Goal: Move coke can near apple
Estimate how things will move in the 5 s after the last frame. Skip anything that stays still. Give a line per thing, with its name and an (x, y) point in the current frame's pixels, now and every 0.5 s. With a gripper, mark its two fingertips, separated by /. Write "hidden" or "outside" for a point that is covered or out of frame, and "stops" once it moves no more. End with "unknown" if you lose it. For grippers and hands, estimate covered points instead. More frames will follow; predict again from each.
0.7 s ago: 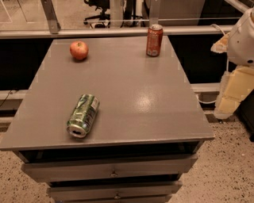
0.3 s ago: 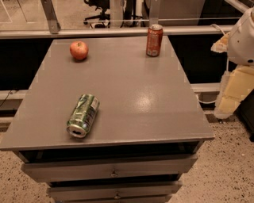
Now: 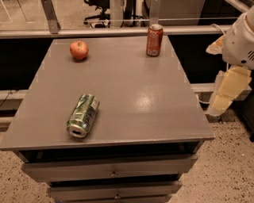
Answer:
white gripper with yellow fingers: (212, 113)/(207, 50) (195, 103)/(193, 51) (176, 88)/(183, 45) (166, 74)/(179, 36) (157, 59)/(176, 27) (149, 47)/(170, 22) (142, 43)/(160, 23) (143, 41)/(155, 27) (144, 38)/(151, 30) stops

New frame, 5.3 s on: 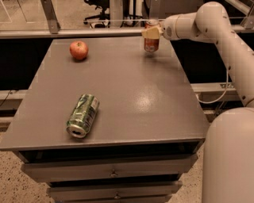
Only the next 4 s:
red coke can: (152, 36) (131, 23) (113, 24) (100, 29) (98, 35) (96, 39) (96, 40) (98, 43) (98, 44)
white gripper with yellow fingers: (142, 34)/(148, 26) (121, 21)/(128, 14) (102, 22)/(109, 15) (89, 27)/(97, 20) (87, 33)/(94, 26) (86, 35)/(93, 28) (85, 37)/(92, 30) (86, 39)/(98, 28) (91, 43)/(108, 24)

